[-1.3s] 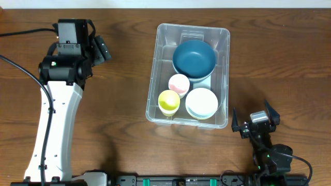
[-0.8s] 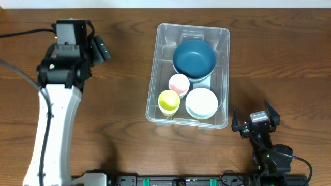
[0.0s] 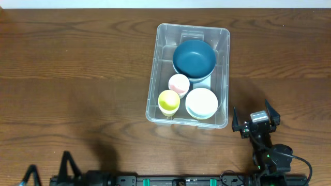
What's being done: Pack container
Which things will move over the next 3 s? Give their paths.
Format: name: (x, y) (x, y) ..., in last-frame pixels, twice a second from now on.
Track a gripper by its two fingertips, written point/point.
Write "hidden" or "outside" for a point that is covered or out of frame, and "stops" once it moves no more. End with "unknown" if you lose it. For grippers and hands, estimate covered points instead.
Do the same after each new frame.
robot's left gripper: (36, 166)/(64, 151) (63, 132)/(87, 118) (83, 107)/(108, 101) (87, 108)/(113, 104) stops

